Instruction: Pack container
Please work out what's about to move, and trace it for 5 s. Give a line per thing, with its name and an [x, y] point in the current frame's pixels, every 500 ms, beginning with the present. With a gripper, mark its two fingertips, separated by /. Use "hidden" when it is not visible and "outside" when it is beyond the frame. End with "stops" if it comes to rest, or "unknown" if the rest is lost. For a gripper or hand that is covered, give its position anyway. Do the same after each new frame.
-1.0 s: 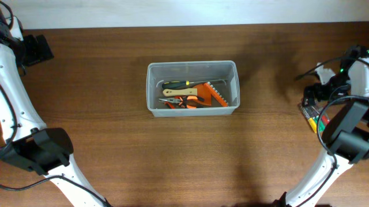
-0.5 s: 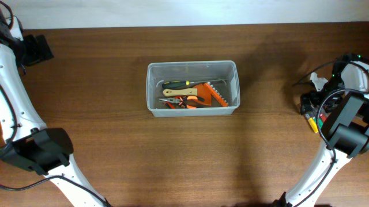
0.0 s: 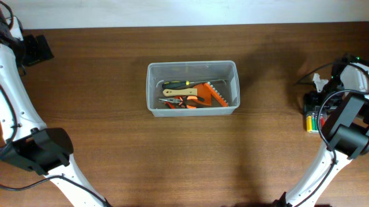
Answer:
clear case of colorful screwdrivers: [315, 118] [313, 120] [302, 107] [266, 69] [205, 70] [206, 77] [206, 84] [206, 87] stops
robot's right gripper: [304, 114]/[324, 115] [304, 114]/[318, 117] [296, 100]/[309, 104] [244, 51]/[259, 48] [195, 69]/[206, 62] [194, 78]/[215, 64] [209, 36]/[243, 24] [326, 16]/outside [319, 106]/[368, 110] [270, 138]/[300, 142] [266, 141]/[295, 146]

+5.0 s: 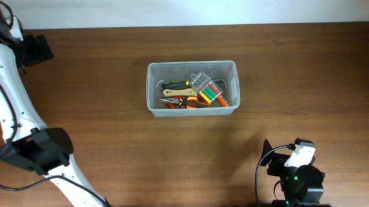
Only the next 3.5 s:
robot's left gripper: [18, 68]/[50, 55] [18, 68]/[50, 56] [33, 59]/[68, 50] [57, 100]/[101, 98] [88, 138]/[120, 135] [93, 141]/[124, 139] stops

